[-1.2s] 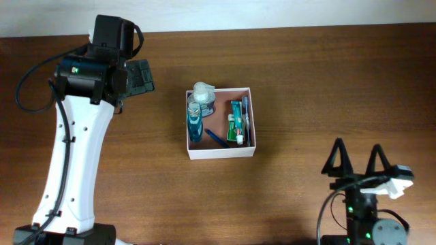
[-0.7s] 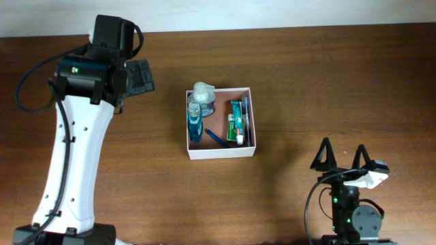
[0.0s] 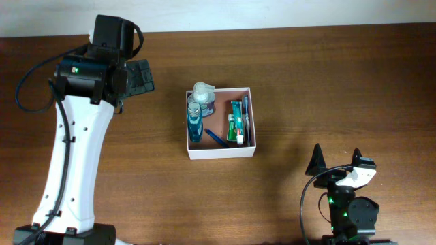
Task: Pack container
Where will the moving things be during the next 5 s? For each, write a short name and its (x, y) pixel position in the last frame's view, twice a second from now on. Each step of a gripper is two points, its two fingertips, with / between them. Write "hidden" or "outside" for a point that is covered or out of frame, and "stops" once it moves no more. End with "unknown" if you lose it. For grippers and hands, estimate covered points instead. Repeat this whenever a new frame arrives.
robot's left gripper: (100, 88)/(141, 79) (100, 88)/(141, 79) (100, 88)/(141, 79) (74, 105)/(121, 91) (45, 209)/(94, 194) (68, 209)/(110, 197) (97, 163)/(133, 155) (110, 157)/(143, 151) (113, 158)/(147, 153) (113, 158)/(148, 154) (104, 160)/(139, 153)

